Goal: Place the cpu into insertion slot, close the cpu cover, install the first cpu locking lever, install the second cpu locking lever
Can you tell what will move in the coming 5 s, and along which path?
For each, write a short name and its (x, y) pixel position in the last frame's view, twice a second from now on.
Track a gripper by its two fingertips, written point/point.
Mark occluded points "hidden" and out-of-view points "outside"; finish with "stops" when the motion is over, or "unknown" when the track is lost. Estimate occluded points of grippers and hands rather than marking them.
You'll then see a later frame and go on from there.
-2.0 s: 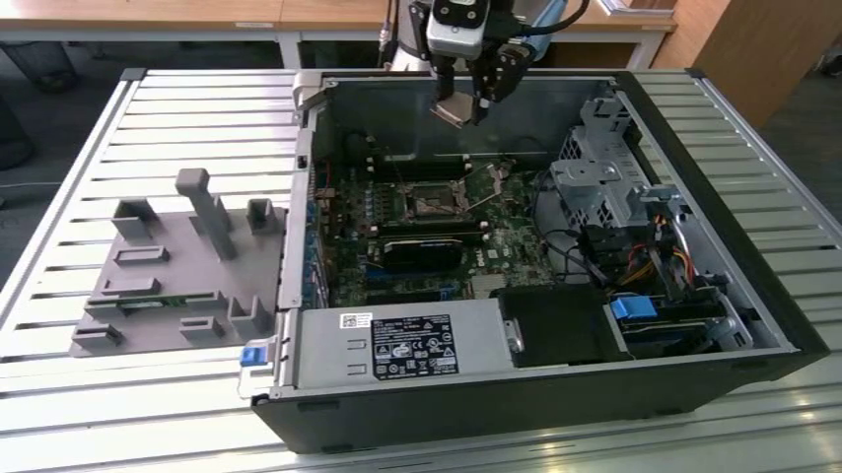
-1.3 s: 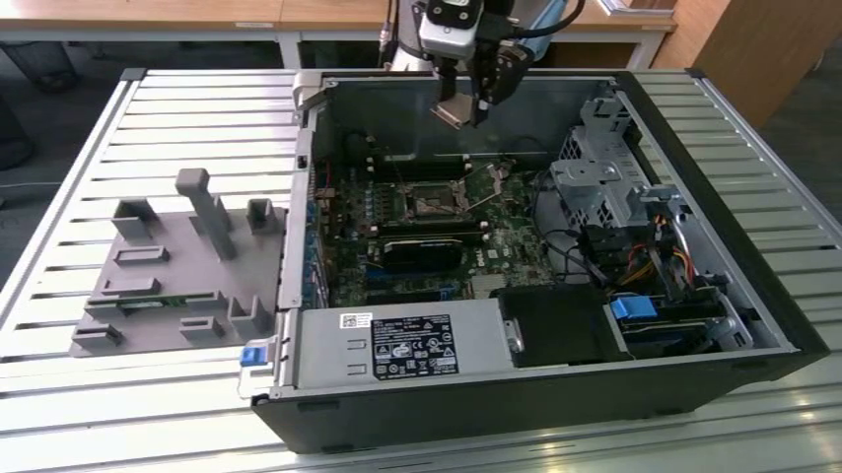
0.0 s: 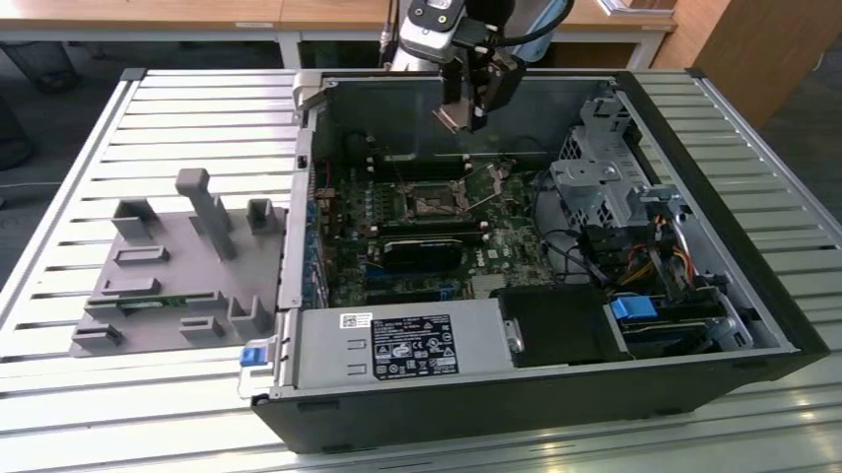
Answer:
square silver CPU: (458, 116) (458, 117) (458, 120) (458, 122) (457, 125) (456, 128) (455, 131) (452, 134) (449, 137) (448, 141) (447, 145)
gripper: (475, 131)/(454, 108) (474, 135)/(456, 111) (473, 139)/(458, 114) (471, 142)/(460, 118) (470, 146)/(460, 121) (466, 147)/(458, 122) (461, 150)/(453, 125) (457, 152)/(449, 128) (455, 155)/(448, 131) (455, 160)/(447, 136) (454, 163)/(447, 139)

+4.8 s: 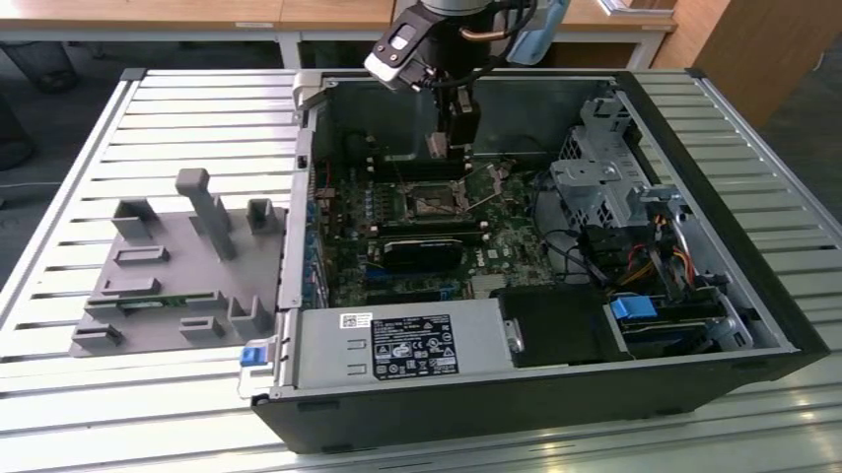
square silver CPU: (447, 143) (446, 148) (445, 153) (443, 158) (441, 162) (440, 167) (438, 171) (437, 175) (436, 178) stops
gripper: (454, 162)/(447, 138) (453, 166)/(446, 143) (452, 172)/(446, 148) (451, 177)/(445, 154) (448, 181)/(443, 158) (445, 186)/(440, 162) (444, 190)/(438, 166) (443, 193)/(438, 170) (441, 198)/(436, 174) stops

